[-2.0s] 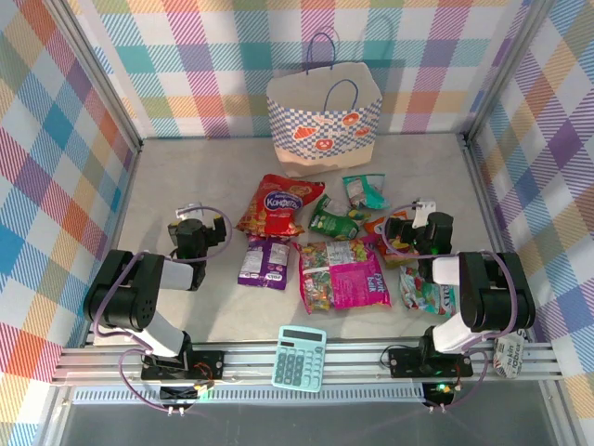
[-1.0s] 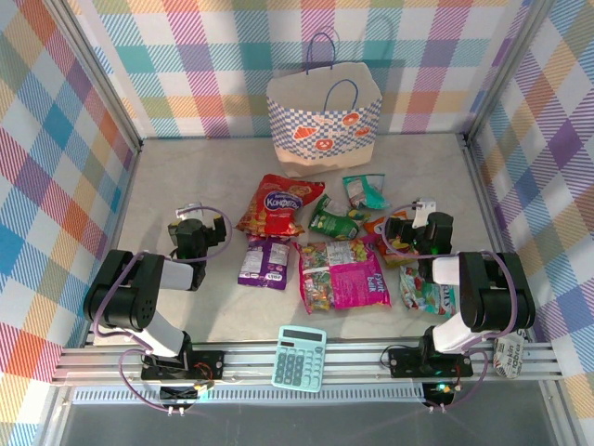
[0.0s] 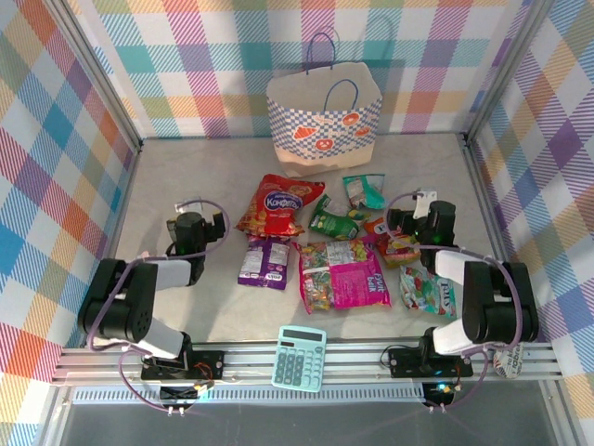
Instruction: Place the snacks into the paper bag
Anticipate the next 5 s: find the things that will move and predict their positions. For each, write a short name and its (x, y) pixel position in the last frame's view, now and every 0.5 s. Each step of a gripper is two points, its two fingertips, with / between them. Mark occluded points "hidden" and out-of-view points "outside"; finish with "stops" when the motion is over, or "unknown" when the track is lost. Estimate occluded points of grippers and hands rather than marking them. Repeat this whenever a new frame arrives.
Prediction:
checkered paper bag: (324, 119) (324, 119) (324, 119) (324, 119) (324, 119) (324, 119) (324, 119) (323, 119) (315, 122) (302, 123) (293, 124)
robot's left gripper: (181, 219)/(213, 214) (174, 185)/(210, 181) (173, 185)/(210, 180) (174, 184)/(210, 178) (186, 168)/(222, 163) (197, 161)/(231, 155) (204, 155)/(238, 150) (206, 155)/(240, 149) (200, 154)/(235, 148) (194, 159)/(229, 153) (188, 161)/(223, 154)
robot's right gripper: (390, 209)/(420, 208) (403, 183)/(436, 185) (408, 153)/(444, 156) (398, 146)/(433, 147) (369, 131)/(402, 127) (349, 108)/(382, 103) (344, 94)/(368, 90) (339, 92)/(345, 91) (320, 94)/(322, 93) (292, 100)/(295, 99) (272, 101)/(275, 100)

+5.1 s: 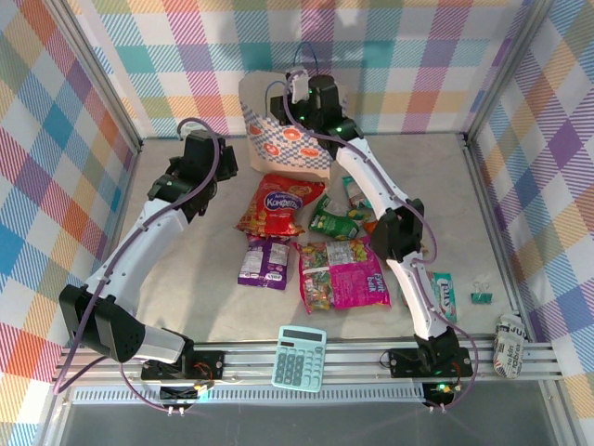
checkered paper bag: (292, 125) (286, 124) (279, 124) (281, 123) stops
robot's left gripper: (187, 161)/(221, 154) (179, 166)/(213, 156) (185, 152)/(218, 142) (202, 129)/(233, 119) (201, 119)/(230, 106) (208, 116)/(233, 101) (223, 114)/(244, 97) (227, 120)/(246, 103) (220, 127)/(239, 111) (211, 129)/(229, 114) (225, 124)/(246, 111)
robot's right gripper: (269, 102)/(272, 101) (245, 117)/(248, 115) (252, 120)/(257, 118) (257, 119)/(270, 112) (262, 117)/(277, 108) (289, 121)/(306, 109) (315, 133)/(334, 121) (319, 134)/(339, 122) (319, 134)/(339, 122) (317, 132)/(338, 121) (321, 131)/(342, 118)

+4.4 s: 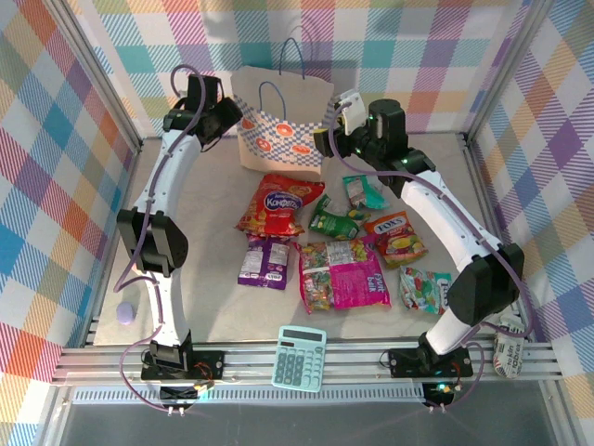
checkered paper bag: (282, 122) (284, 122) (286, 123) (281, 128) (245, 150) (210, 171) (183, 188) (186, 187) (189, 186) stops
robot's left gripper: (213, 128)/(231, 114) (222, 127)/(241, 113) (237, 110)/(262, 103) (249, 101)/(263, 100) (232, 100)/(232, 100) (190, 122)/(190, 122) (211, 156)/(211, 156) (227, 154)/(230, 153) (207, 163)/(233, 160) (170, 179)/(204, 174) (144, 208)/(179, 199)
robot's right gripper: (317, 132)/(338, 120) (321, 131)/(342, 119) (321, 134)/(343, 121) (324, 134)/(346, 122) (323, 136)/(346, 124) (321, 138)/(342, 126) (322, 148)/(344, 137) (326, 151)/(348, 139) (327, 155)/(351, 145) (325, 163)/(348, 153) (316, 180)/(336, 175)

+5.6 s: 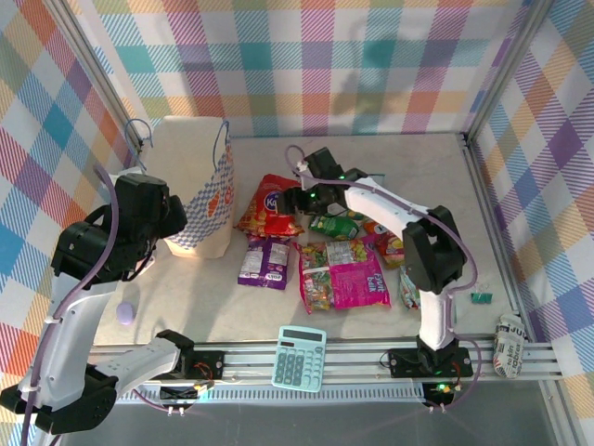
checkered paper bag: (191, 186) (191, 186) (191, 186) (191, 186) (191, 186) (198, 187) (208, 187) stops
red snack bag: (278, 205) (286, 203) (315, 192) stops
robot's left gripper: (135, 219)/(170, 207) (124, 222)/(160, 209) (136, 214)/(170, 201) (178, 185)/(212, 181) (197, 175)/(225, 177) (223, 170)/(228, 171) (250, 171)/(254, 172) (223, 168)/(247, 173) (193, 182)/(224, 185) (157, 199)/(189, 189) (146, 197)/(179, 183)
robot's right gripper: (279, 210)/(298, 210) (297, 217)/(298, 217) (327, 200)/(332, 200) (320, 179)/(337, 181) (327, 186)/(349, 186) (340, 188)/(362, 189) (343, 190)/(366, 190) (336, 194)/(357, 196) (325, 199)/(346, 201) (308, 207)/(329, 210) (280, 224)/(301, 225)

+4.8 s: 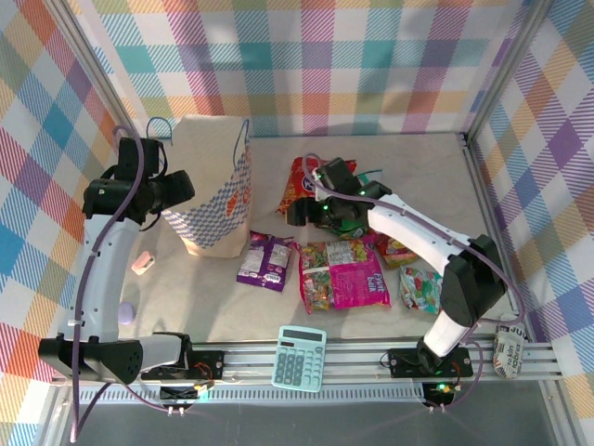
purple snack packet: (265, 261) (265, 261) (265, 261) (265, 261) (265, 261) (265, 261) (266, 261) (265, 261) (267, 254) (272, 244) (276, 235)
robot's left gripper: (150, 200)/(181, 188) (147, 199)/(181, 186) (158, 197)/(190, 186) (163, 197)/(194, 185) (165, 197)/(196, 185) (166, 197)/(196, 185) (167, 197)/(197, 185) (167, 197)/(198, 185) (169, 197)/(199, 185) (168, 192)/(198, 179) (160, 188)/(189, 175)
robot's right gripper: (291, 219)/(312, 221) (271, 230)/(292, 231) (260, 243)/(282, 245) (262, 265)/(286, 268) (265, 266)/(292, 269) (265, 272)/(292, 274) (263, 273)/(290, 275) (271, 274)/(286, 275) (273, 272)/(276, 272) (281, 260)/(284, 260) (284, 248)/(287, 248)

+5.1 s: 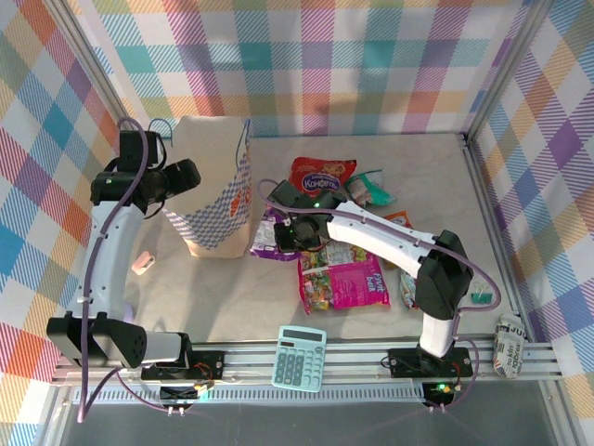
checkered paper bag: (211, 187) (219, 184) (226, 182) (227, 182) (230, 184) (230, 187) (230, 188) (230, 188) (232, 189) (235, 192) (236, 192)
purple snack packet: (277, 233) (283, 212) (290, 191) (267, 163) (231, 143) (213, 139) (209, 139) (217, 148) (227, 159) (230, 175) hidden
robot's left gripper: (160, 188)/(189, 176) (175, 185)/(184, 182) (188, 188)/(191, 187) (187, 188)/(188, 187) (190, 192)/(191, 192) (190, 196)/(191, 196) (191, 197)/(192, 197) (191, 197)/(192, 197) (190, 197)/(191, 197) (194, 197)/(194, 197) (195, 198)/(196, 198)
robot's right gripper: (285, 246)/(288, 246) (292, 228)/(295, 228) (304, 214)/(306, 213) (285, 192)/(287, 191) (250, 171)/(252, 170) (226, 167)/(228, 166) (218, 166)/(221, 165) (231, 168)/(233, 167) (239, 180)/(242, 180) (243, 195)/(245, 194) (240, 199)/(252, 194)

